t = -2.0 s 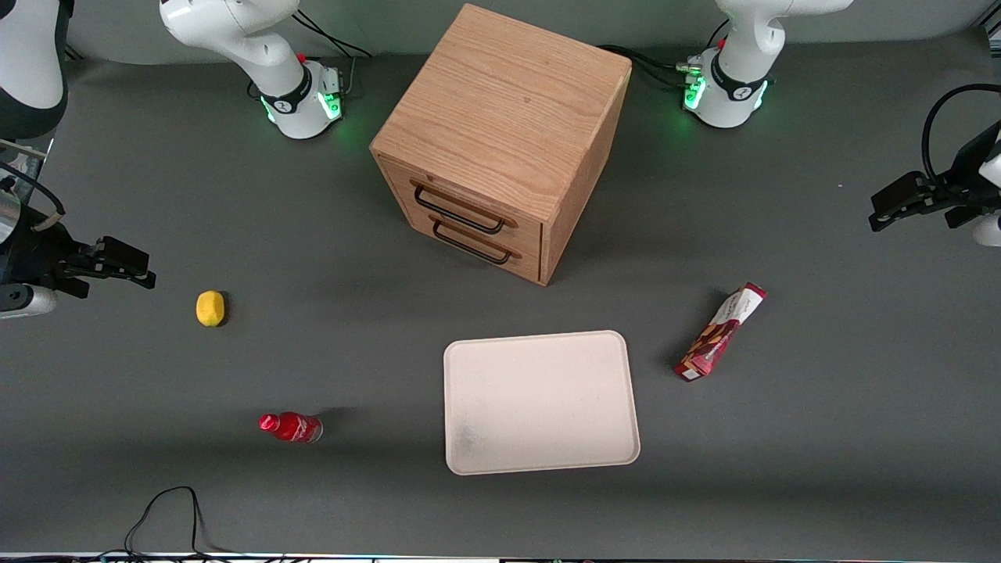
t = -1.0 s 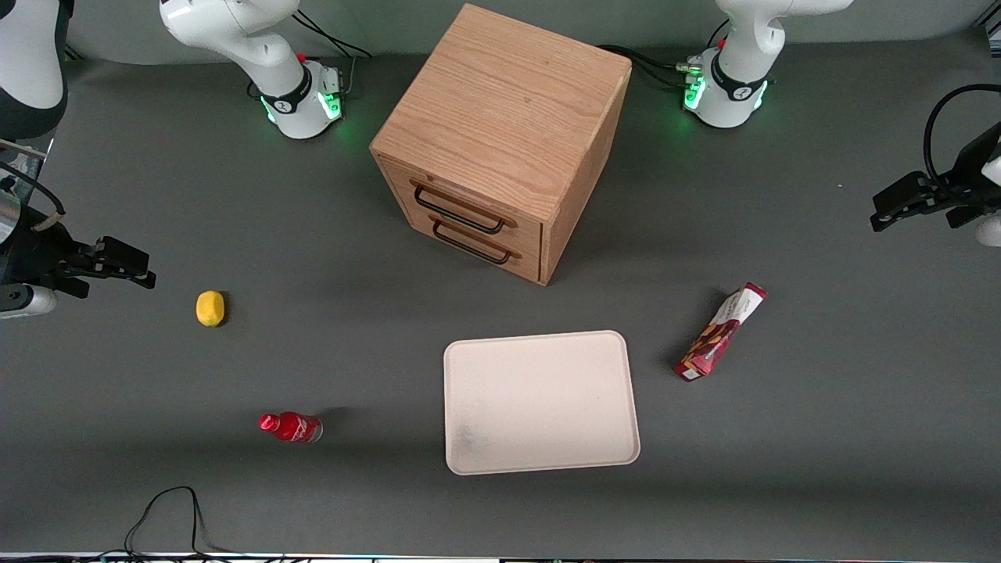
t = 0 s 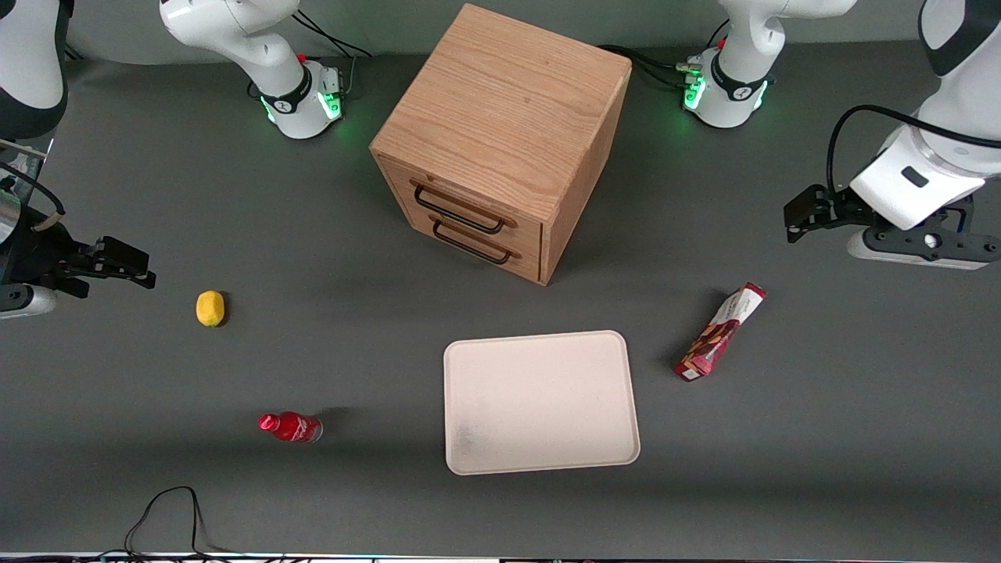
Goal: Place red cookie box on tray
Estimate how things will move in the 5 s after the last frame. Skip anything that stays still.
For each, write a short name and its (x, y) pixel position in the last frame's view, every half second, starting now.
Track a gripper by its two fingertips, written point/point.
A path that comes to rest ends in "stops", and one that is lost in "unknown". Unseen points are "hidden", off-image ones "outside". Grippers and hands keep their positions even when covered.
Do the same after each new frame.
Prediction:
red cookie box: (721, 332) (721, 332) (721, 332) (721, 332) (721, 332) (721, 332) (721, 332) (722, 332) (727, 332) (756, 312) (788, 279)
gripper: (792, 237)/(860, 244) (788, 237)/(856, 258) (784, 238)/(848, 268) (749, 276)/(801, 305) (723, 295)/(768, 321) (706, 316)/(746, 341) (703, 322)/(741, 346) (716, 332)/(727, 339) (724, 337)/(725, 337) (757, 315)/(758, 316) (798, 275)/(800, 276)

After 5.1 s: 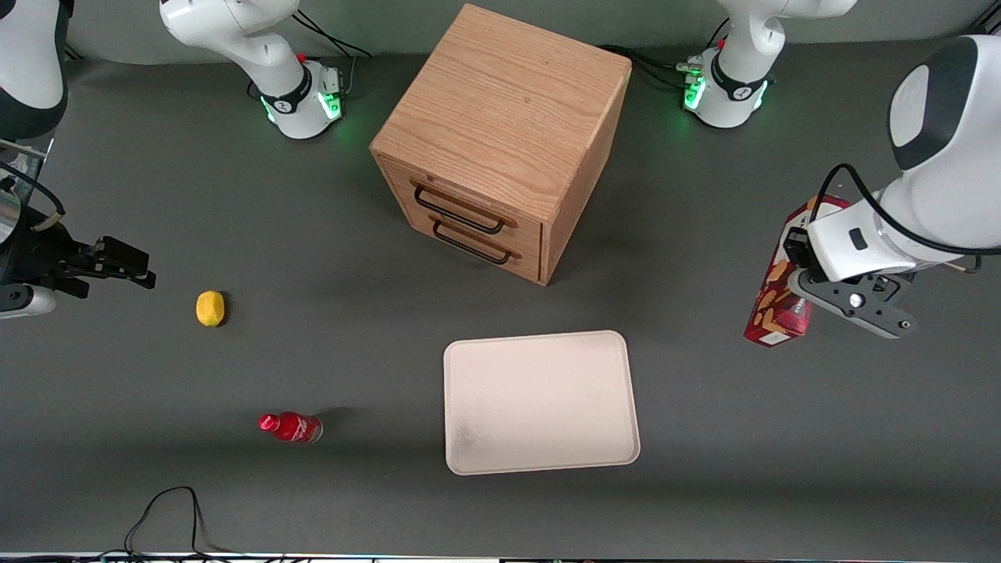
red cookie box: (796, 271) (750, 283) (661, 316) (635, 345) (624, 372) (619, 387) stops
gripper: (800, 275)/(802, 275) (753, 288)/(755, 288) (664, 321)/(666, 321) (642, 343)/(644, 343) (630, 380)/(631, 380) (622, 393)/(623, 393) (615, 395)/(626, 394) (605, 392)/(652, 388) (643, 337)/(704, 329) (675, 298)/(742, 288) (769, 301)/(832, 285)

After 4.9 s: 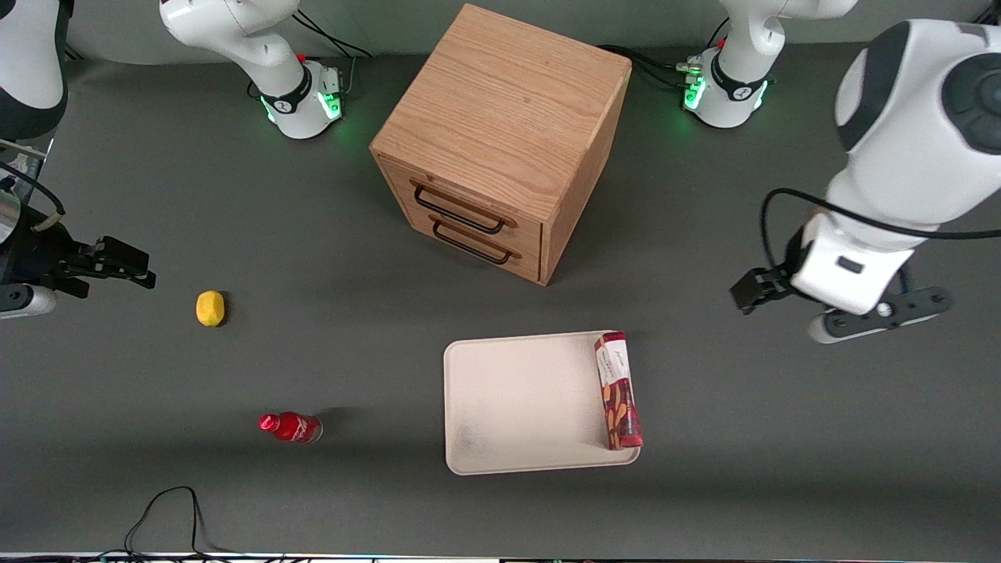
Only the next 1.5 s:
gripper: (747, 307)/(809, 291) (856, 273)/(922, 262) (885, 253)/(953, 244) (876, 237)/(945, 229)

